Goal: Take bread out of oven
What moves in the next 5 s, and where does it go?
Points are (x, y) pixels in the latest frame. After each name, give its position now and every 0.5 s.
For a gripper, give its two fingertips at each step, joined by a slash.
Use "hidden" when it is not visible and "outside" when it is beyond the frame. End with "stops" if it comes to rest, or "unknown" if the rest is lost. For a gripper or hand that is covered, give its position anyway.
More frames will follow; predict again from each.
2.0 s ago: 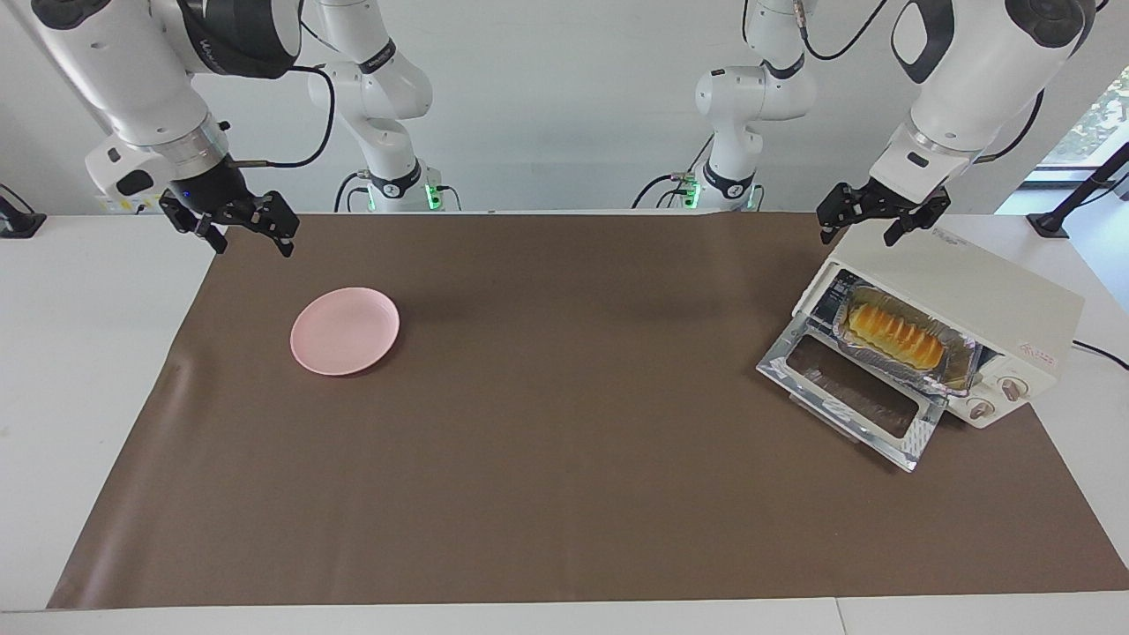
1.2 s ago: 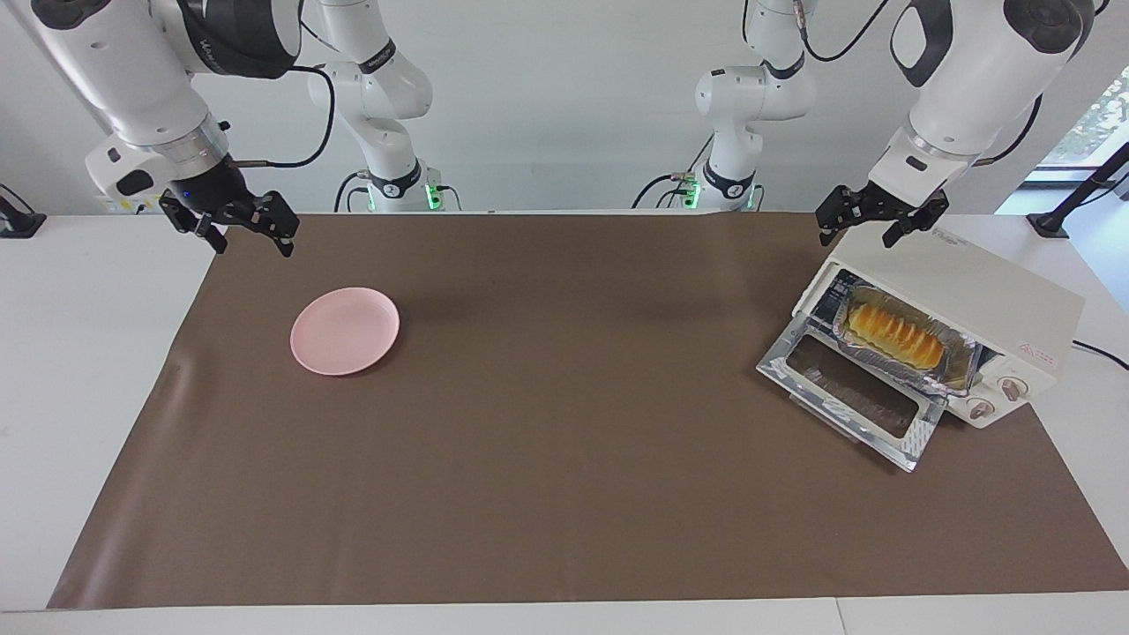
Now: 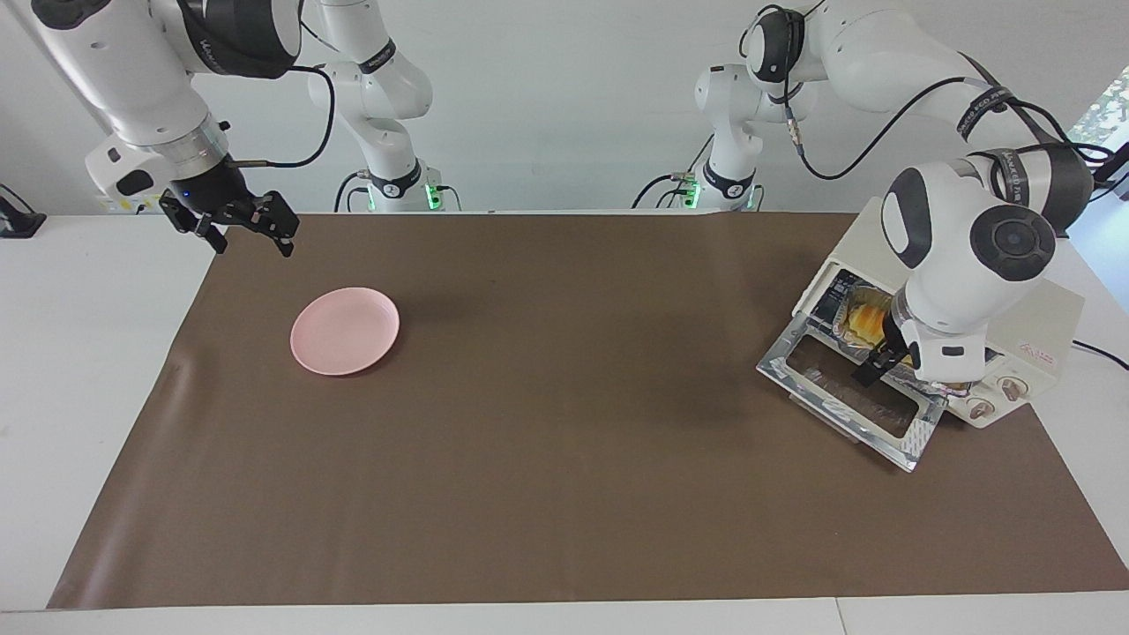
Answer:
robot's left gripper: (866, 376)/(904, 338) (862, 398)/(890, 355) (866, 400)/(895, 357) (868, 395)/(897, 354) (874, 393)/(902, 352) (873, 396)/(900, 355) (869, 394)/(897, 353) (860, 395)/(886, 355) (859, 394)/(885, 354) (867, 385)/(879, 366) (876, 375)/(877, 375)

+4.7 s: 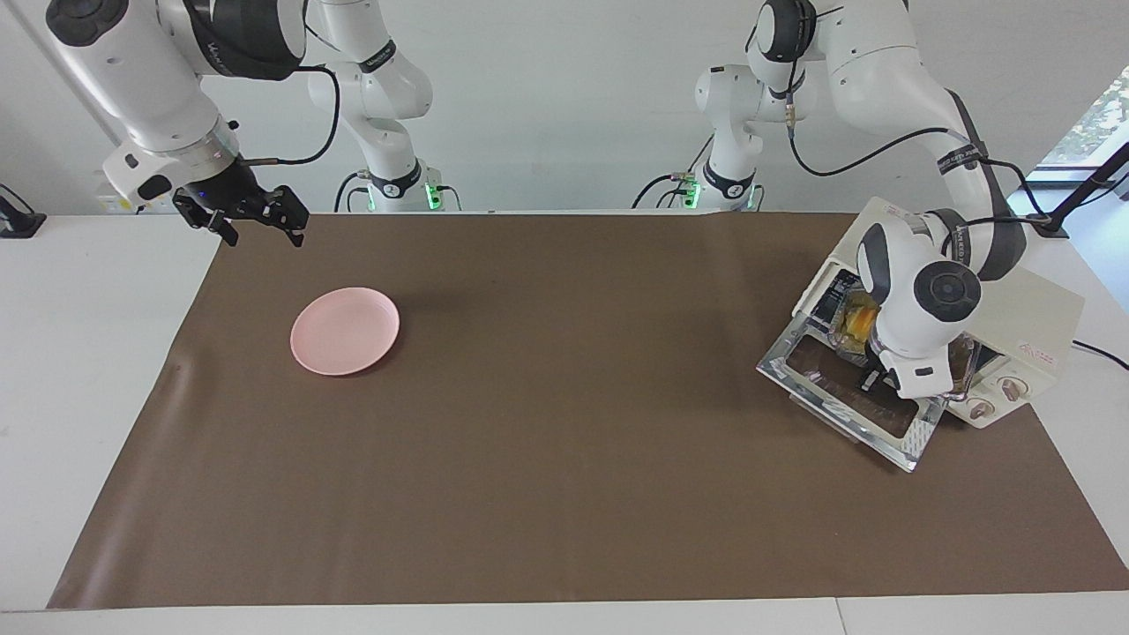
foil tray: (901, 344) (900, 352) (812, 369) (716, 380) (600, 375) (556, 349) (549, 347) stops
ridged golden bread: (893, 339) (889, 347) (804, 367) (710, 378) (598, 373) (559, 350) (551, 348) stops
robot's left gripper: (874, 376)/(877, 372) (857, 384)/(858, 383) (738, 391)/(739, 391) (633, 387)/(634, 386) (548, 375)/(550, 375) (513, 346)/(514, 346) (514, 346)/(515, 346) (505, 351)/(506, 351) (492, 356)/(521, 353) (499, 360)/(548, 352) (562, 352)/(616, 343)
robot's right gripper: (237, 241)/(297, 242) (237, 240)/(297, 241) (236, 240)/(297, 241) (233, 245)/(294, 246) (234, 246)/(295, 247) (239, 245)/(299, 247) (242, 246)/(302, 247) (248, 249)/(308, 249) (262, 250)/(322, 250) (257, 254)/(318, 254) (298, 278)/(358, 277)

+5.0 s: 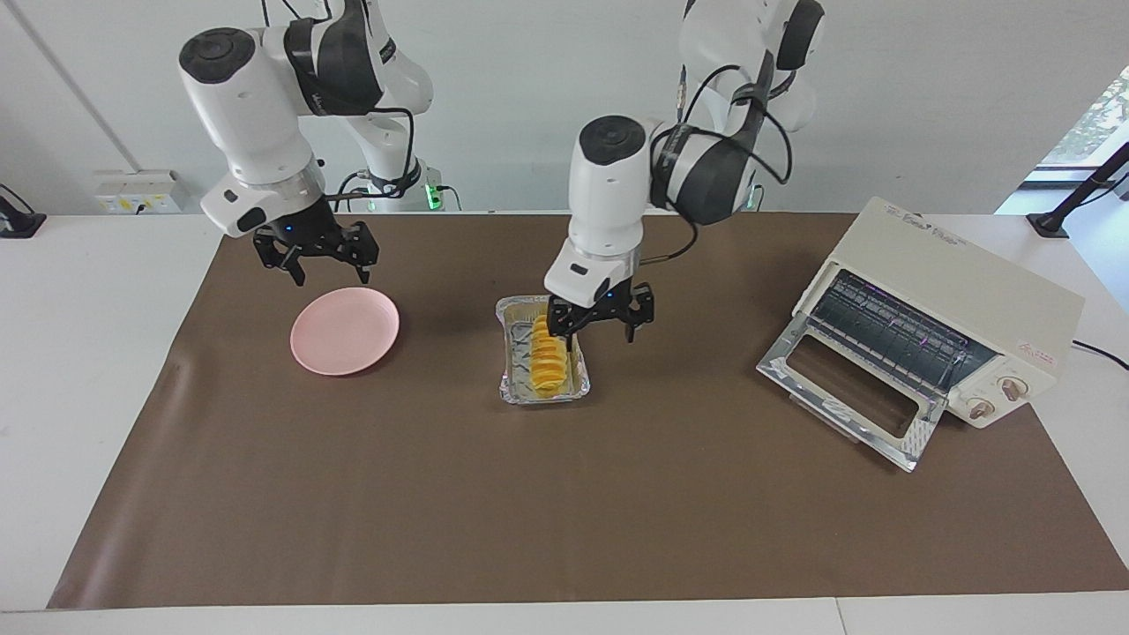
foil tray: (543, 351) (543, 351) (543, 351) (543, 351) (543, 351) (537, 356) (481, 374) (412, 396) (312, 435) (312, 431) (318, 426)
ridged golden bread: (549, 353) (549, 353) (549, 353) (549, 353) (549, 353) (544, 359) (492, 376) (426, 398) (332, 439) (330, 433) (334, 426)
robot's left gripper: (571, 348)/(627, 340) (744, 327)/(805, 319) (827, 286)/(887, 282) (824, 258)/(884, 258) (820, 255)/(879, 255) (812, 258)/(870, 259) stops
robot's right gripper: (304, 281)/(364, 280) (412, 338)/(466, 335) (454, 353)/(503, 352) (471, 358)/(519, 357) (491, 360)/(521, 360) (505, 363)/(506, 363) (435, 391)/(436, 391) (319, 416)/(319, 416) (282, 445)/(283, 445) stops

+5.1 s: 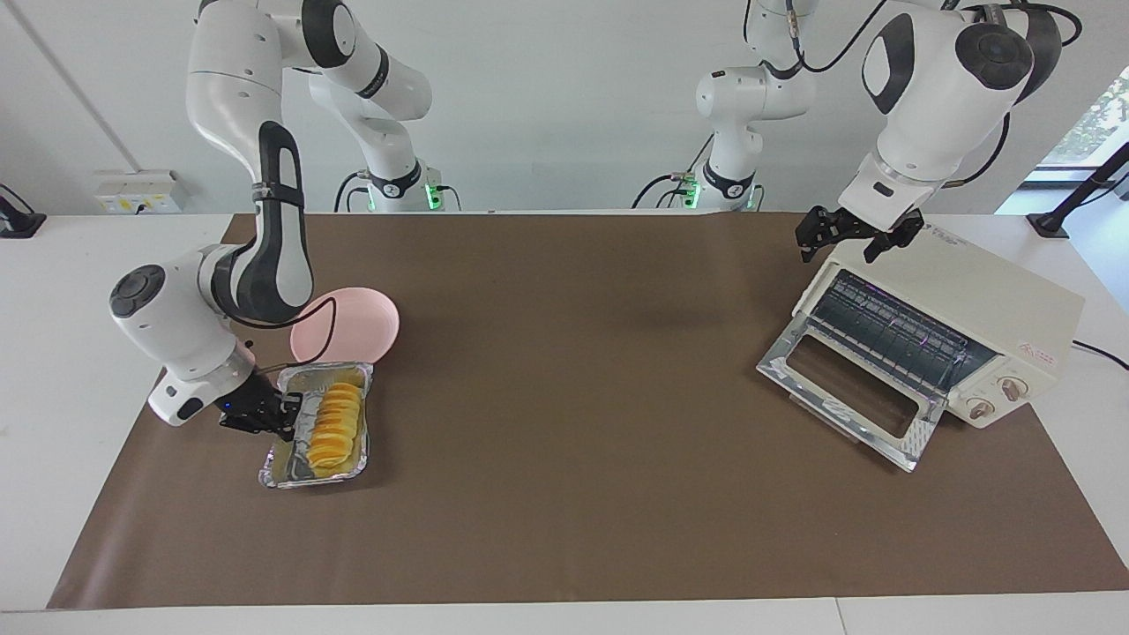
ridged golden bread: (335, 425) (337, 427) (340, 427) (341, 427) (341, 427) (341, 424) (334, 398) (334, 341) (345, 303) (350, 310) (351, 320)
robot's right gripper: (288, 437)/(289, 436) (283, 436)/(301, 432) (291, 434)/(344, 421) (300, 434)/(352, 422) (311, 431)/(353, 422) (335, 429)/(342, 427) (326, 407)/(331, 406) (324, 332)/(328, 331) (342, 305)/(345, 305) (346, 312)/(350, 312) (344, 322)/(347, 321)

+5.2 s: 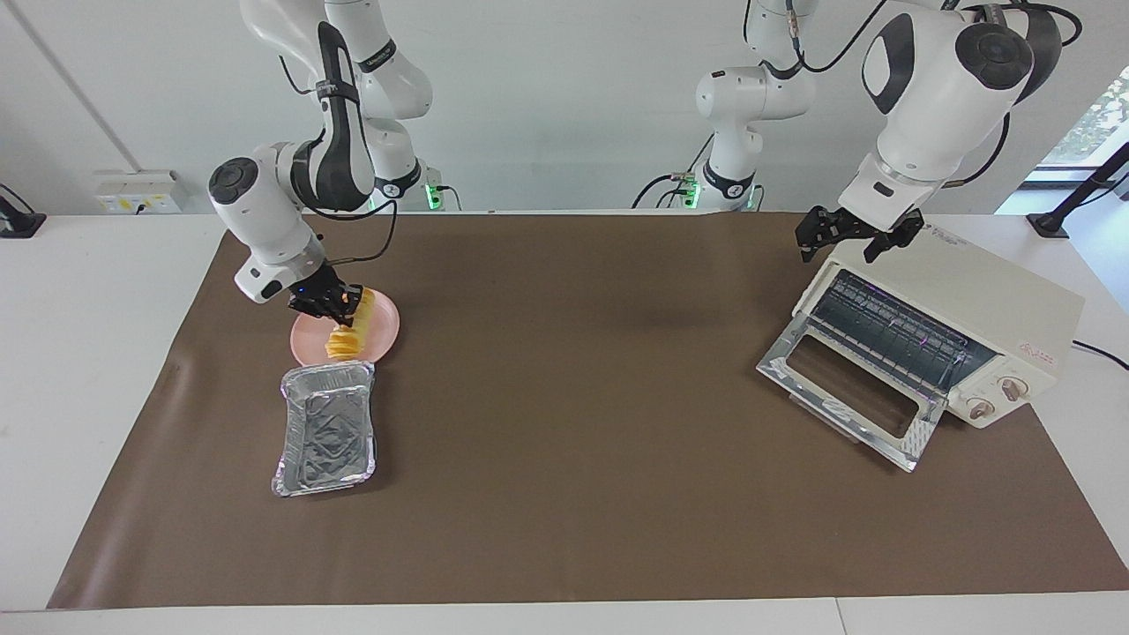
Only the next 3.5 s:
robot's right gripper: (345, 324)/(348, 324) (337, 325)/(358, 322) (305, 318)/(355, 312) (245, 272)/(306, 265) (195, 242)/(262, 240) (202, 253)/(265, 251) stops

